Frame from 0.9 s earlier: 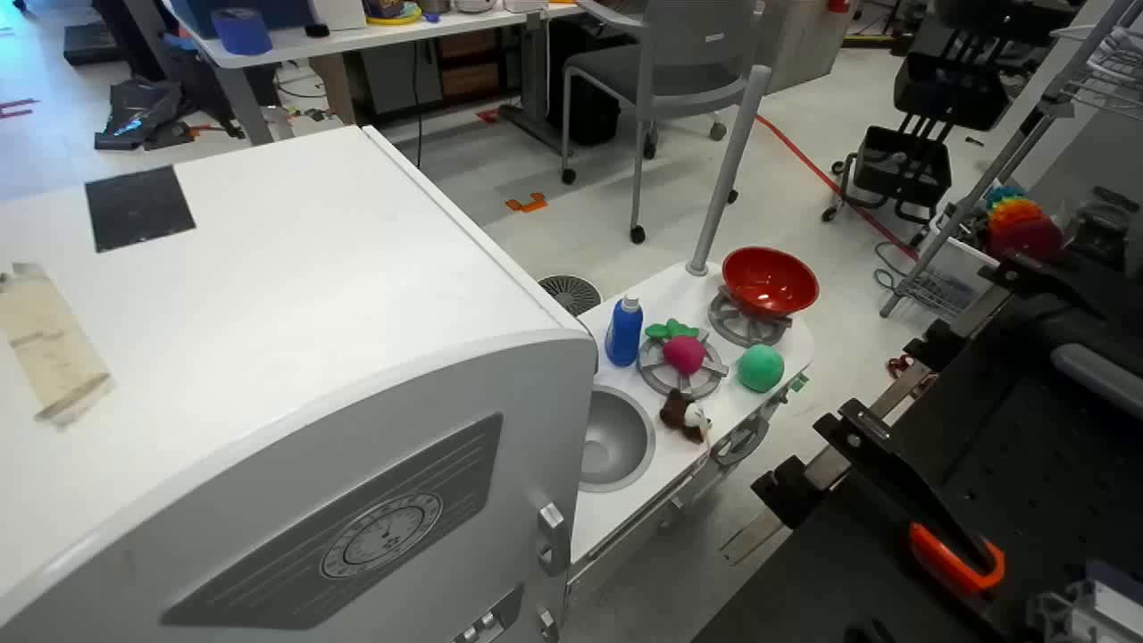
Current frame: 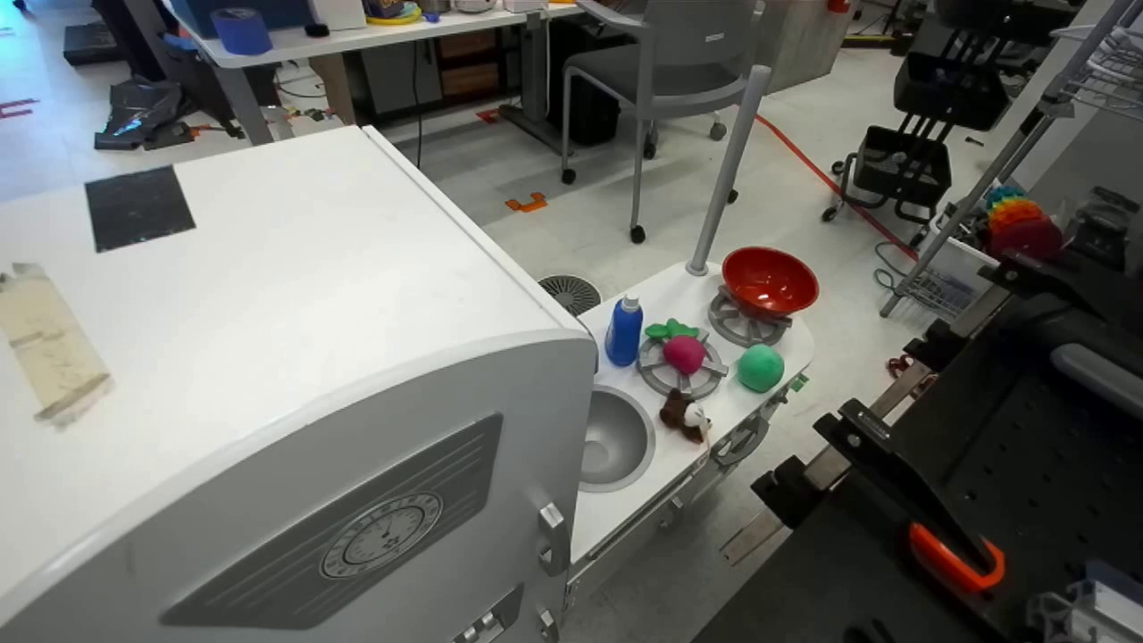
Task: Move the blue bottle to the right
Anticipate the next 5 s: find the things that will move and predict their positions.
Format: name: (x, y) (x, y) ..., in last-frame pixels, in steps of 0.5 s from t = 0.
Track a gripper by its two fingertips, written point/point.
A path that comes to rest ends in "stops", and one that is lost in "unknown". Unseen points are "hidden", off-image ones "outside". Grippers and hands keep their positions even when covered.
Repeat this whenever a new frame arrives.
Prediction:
blue bottle: (623, 332) (623, 332) (623, 332) (623, 332) (623, 332) (623, 332) (624, 327) (626, 308) (628, 289) (649, 269) (680, 279)
gripper: outside outside (826, 22)/(749, 43) (721, 155)/(653, 180) (698, 239)/(640, 262) (671, 275)/(617, 297) (649, 298)/(602, 316) (630, 303)/(613, 309) (630, 283)/(614, 290) (657, 245)/(641, 251) (689, 257)/(672, 262)

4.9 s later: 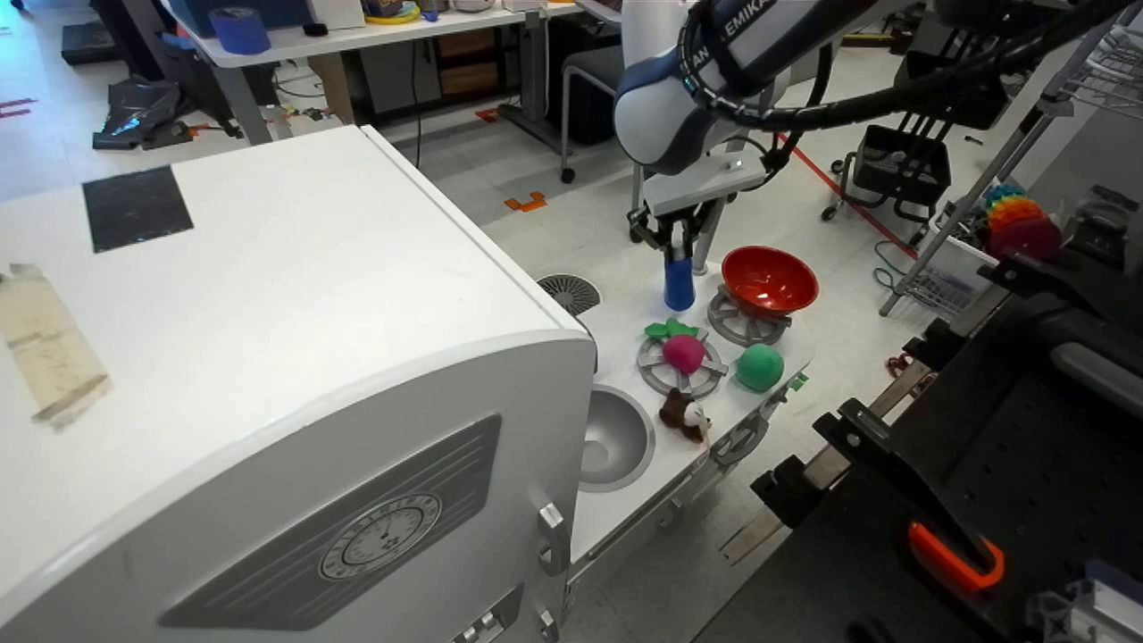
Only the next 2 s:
gripper: (687, 254)/(671, 259) (695, 269)/(678, 274) (695, 265)/(679, 270) (712, 265)/(670, 275) (719, 280)/(663, 294)

